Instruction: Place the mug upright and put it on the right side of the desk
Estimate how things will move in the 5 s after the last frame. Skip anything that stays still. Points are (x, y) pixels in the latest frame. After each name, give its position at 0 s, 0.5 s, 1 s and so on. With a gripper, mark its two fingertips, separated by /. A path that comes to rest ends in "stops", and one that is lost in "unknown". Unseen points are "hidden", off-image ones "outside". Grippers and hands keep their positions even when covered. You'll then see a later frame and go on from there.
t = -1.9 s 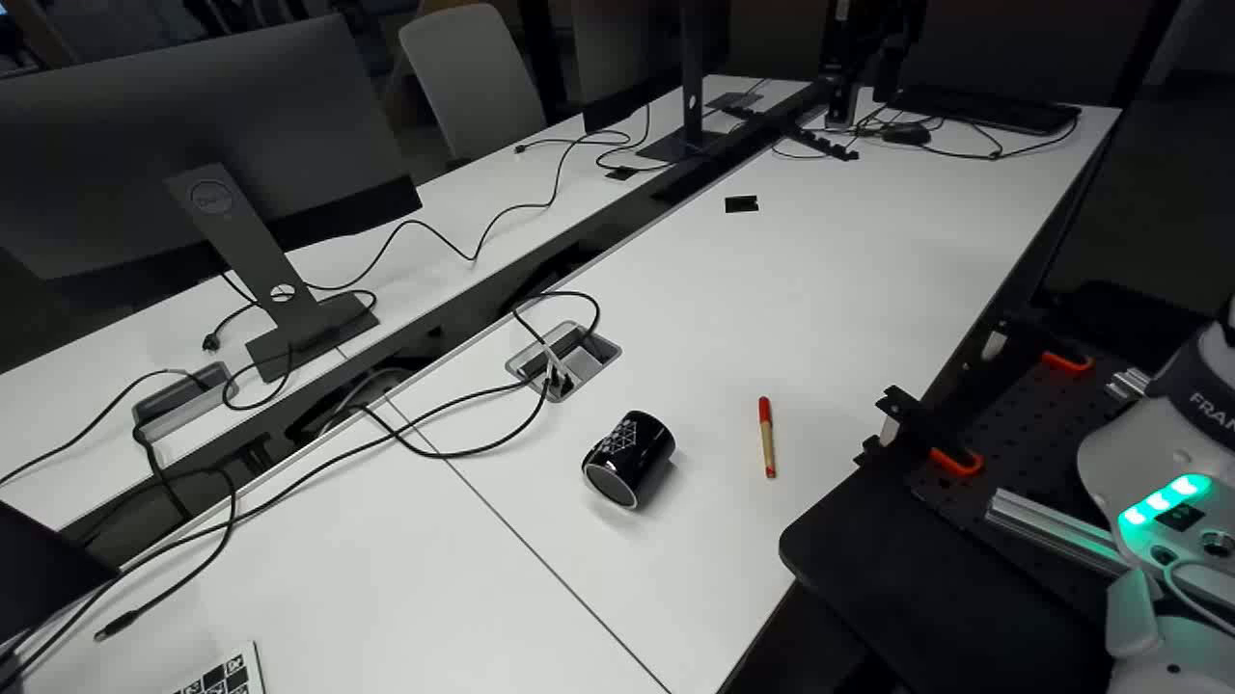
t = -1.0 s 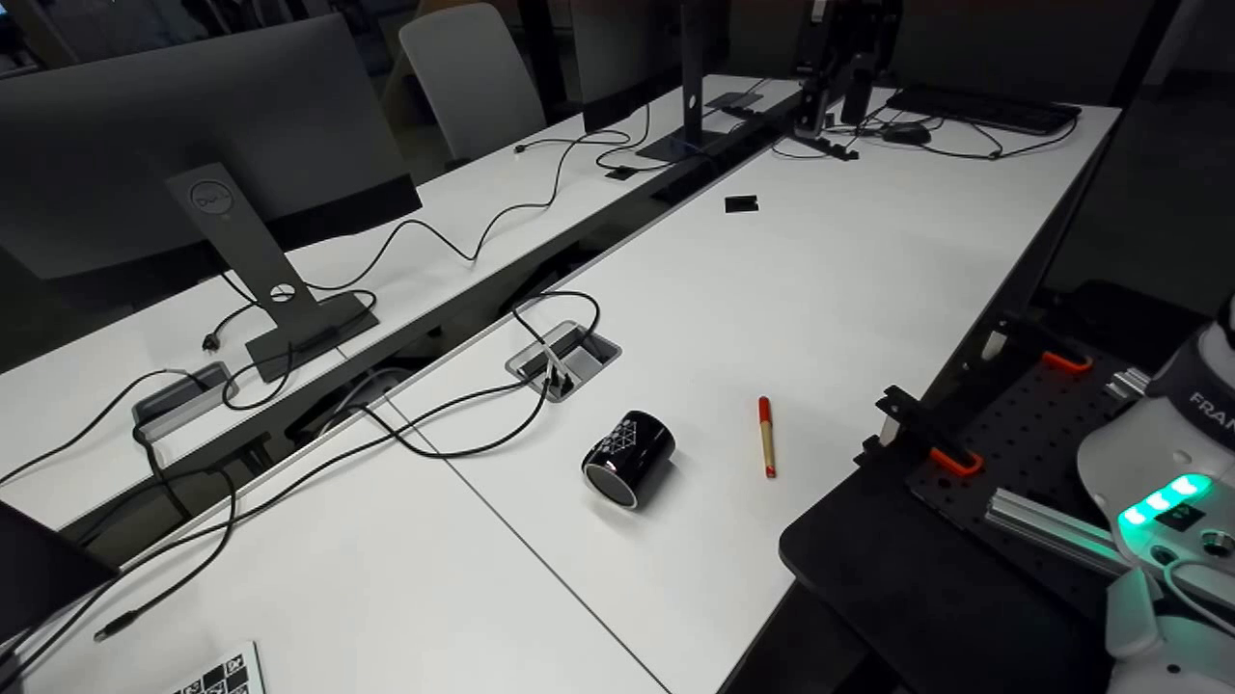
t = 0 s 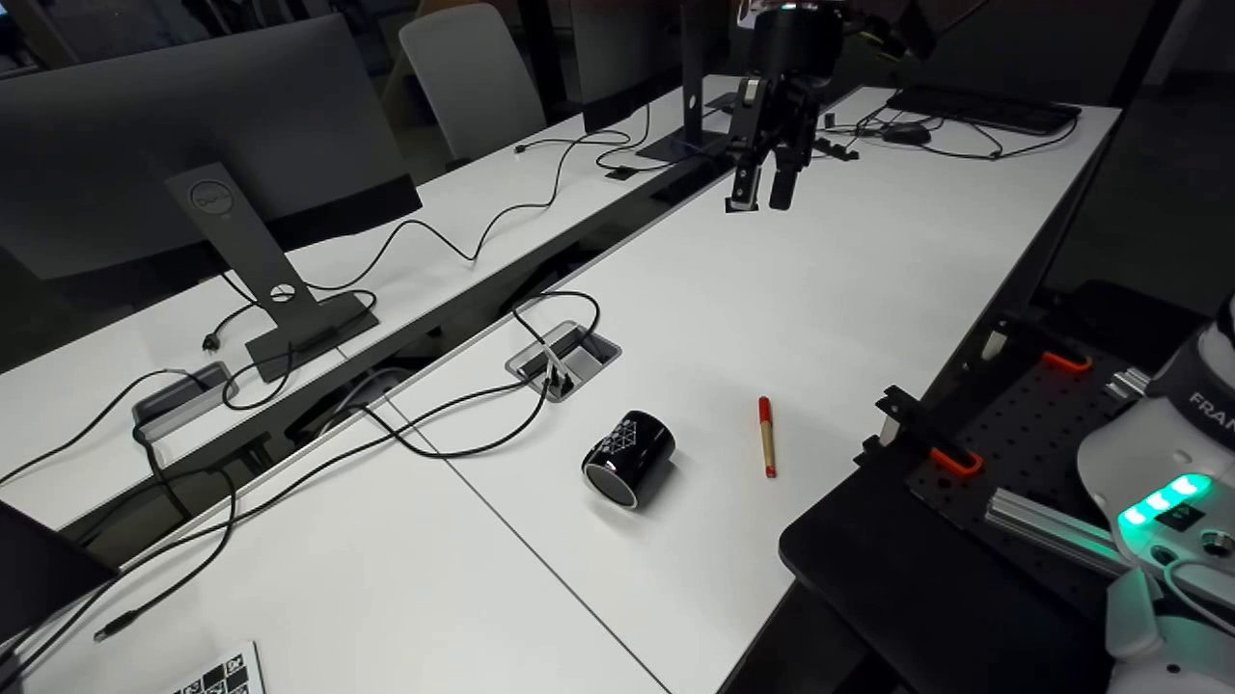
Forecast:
gripper: (778, 207)/(744, 207) (775, 210)/(740, 209) (730, 250)/(702, 235) (703, 295)/(676, 282) (688, 315)/(656, 304) (696, 347)/(663, 336) (683, 371)/(649, 357) (678, 381)/(644, 367) (671, 385)/(640, 371) (663, 399)/(635, 384) (658, 407)/(630, 391)

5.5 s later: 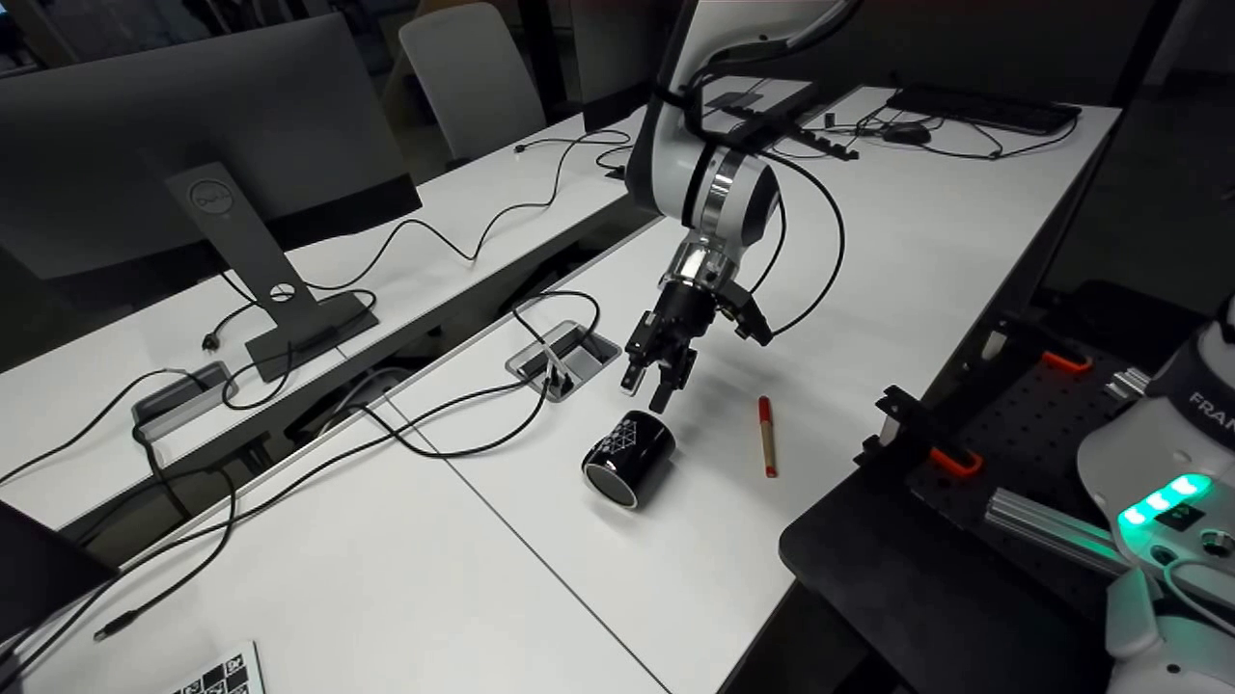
black mug: (629, 459) (629, 459) (628, 460) (625, 459) (622, 452) (614, 432) (622, 406) (656, 378) (704, 346) (745, 326) (749, 326)
gripper: (654, 412)/(627, 395) (650, 422)/(623, 403) (642, 429)/(621, 413) (632, 430)/(626, 426) (624, 427)/(622, 425) (617, 407)/(615, 405) (619, 383)/(617, 382) (648, 361)/(645, 360) (695, 330)/(692, 330) (737, 309)/(734, 311) (751, 295)/(747, 297)

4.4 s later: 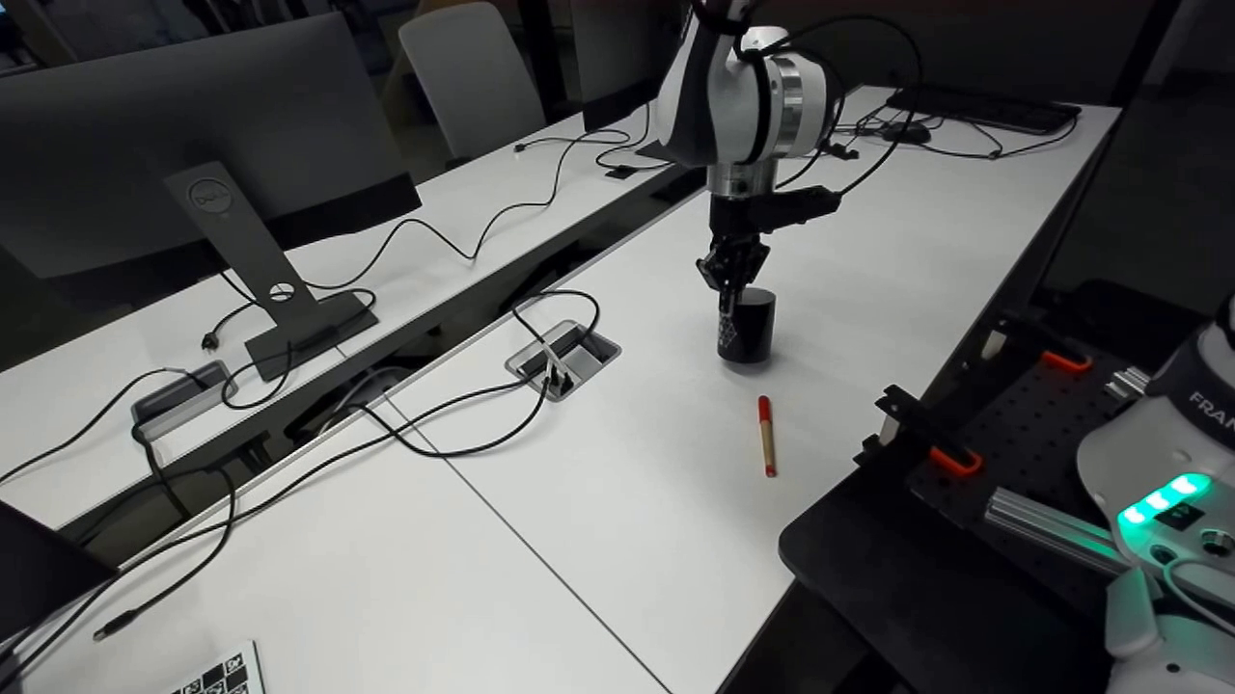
gripper: (731, 314)/(727, 316) (752, 294)/(748, 296) (738, 312)/(734, 314) (732, 319)/(728, 321) (732, 318)/(727, 319) (732, 318)/(727, 319) (732, 317)/(714, 323) (734, 289)/(690, 304) (687, 278)/(643, 295) (656, 290)/(628, 308) (671, 315)/(669, 328)

